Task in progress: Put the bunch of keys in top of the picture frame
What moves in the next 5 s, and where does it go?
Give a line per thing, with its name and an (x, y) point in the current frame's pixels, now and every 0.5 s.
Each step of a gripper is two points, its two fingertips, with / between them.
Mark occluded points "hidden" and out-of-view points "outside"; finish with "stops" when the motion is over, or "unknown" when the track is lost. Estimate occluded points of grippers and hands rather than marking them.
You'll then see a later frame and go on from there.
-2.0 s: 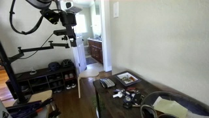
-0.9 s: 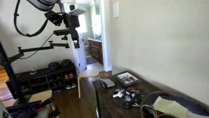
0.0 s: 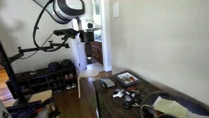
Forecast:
gripper: (90, 63)/(90, 61) (92, 65)/(91, 62) (103, 72)/(101, 68) (110, 78)/(108, 73) (110, 78)/(108, 73) (111, 84)/(110, 78) (113, 90)/(112, 83) (116, 92)/(116, 84) (119, 95)/(120, 87) (121, 96)/(122, 88) (122, 96)/(122, 91)

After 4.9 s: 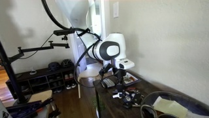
bunch of keys with white tag: (120, 94) (118, 92) (118, 91) (119, 86) (120, 81) (121, 76) (122, 74) (124, 76) (123, 79) (122, 79) (121, 79)
gripper: (121, 97)/(122, 90) (123, 94)/(123, 92) (123, 93)/(123, 91) (122, 89)/(122, 87) (123, 82)/(123, 81) (125, 75)/(125, 73) (125, 70)/(125, 69) (128, 74)/(127, 73) (128, 79)/(127, 77) (128, 79)/(127, 78) (127, 81)/(125, 77)

